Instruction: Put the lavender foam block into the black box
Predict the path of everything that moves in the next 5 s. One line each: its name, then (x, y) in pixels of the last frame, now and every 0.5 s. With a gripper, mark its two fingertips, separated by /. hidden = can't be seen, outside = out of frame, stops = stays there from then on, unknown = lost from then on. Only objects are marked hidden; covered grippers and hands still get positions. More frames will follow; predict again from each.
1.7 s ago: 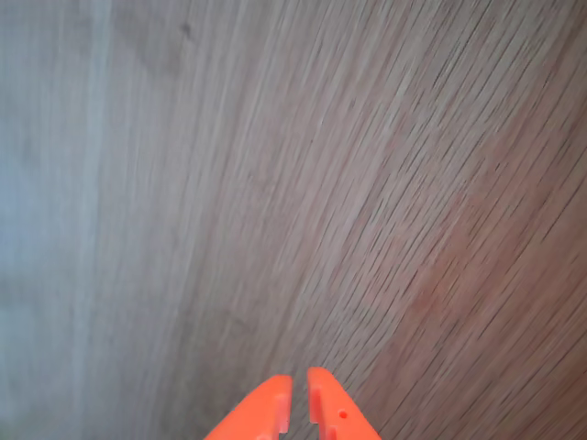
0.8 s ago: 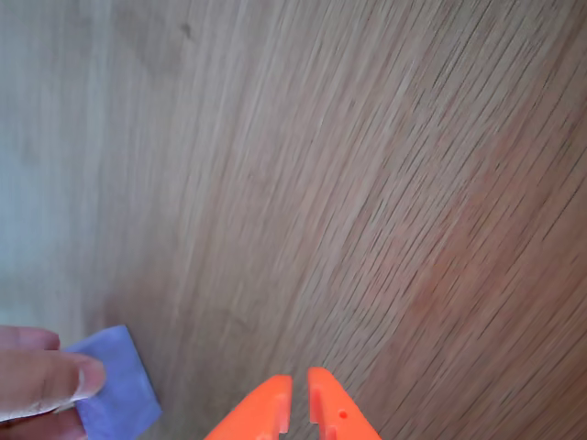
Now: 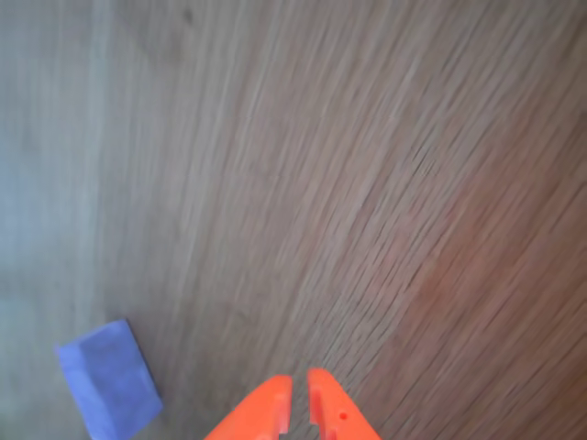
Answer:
lavender foam block: (109, 380) (184, 337) (259, 294) (290, 287) (295, 267) (260, 229) (225, 192) (219, 249) (214, 306) (214, 352) (235, 357)
orange gripper: (286, 376)/(314, 369) (287, 377)/(313, 370) (287, 379)/(313, 370) (286, 379)/(312, 370) (267, 377)/(312, 371) (223, 374)/(313, 372) (178, 371)/(315, 373) (140, 378)/(314, 374) (101, 385)/(313, 374) (80, 390)/(312, 375) (128, 385)/(314, 375)

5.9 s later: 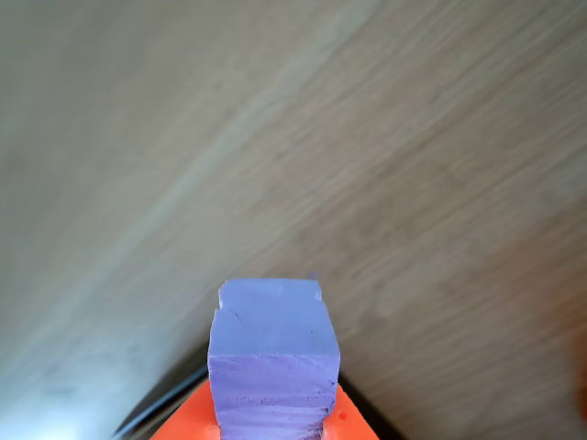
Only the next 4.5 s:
lavender foam block: (273, 367) (273, 364) (264, 357) (254, 350) hidden hidden hidden hidden hidden hidden
orange gripper: (215, 377)/(317, 374) (214, 375)/(317, 372) (188, 375)/(314, 373) (175, 376)/(310, 373) (236, 377)/(311, 371) (285, 378)/(311, 369) stops

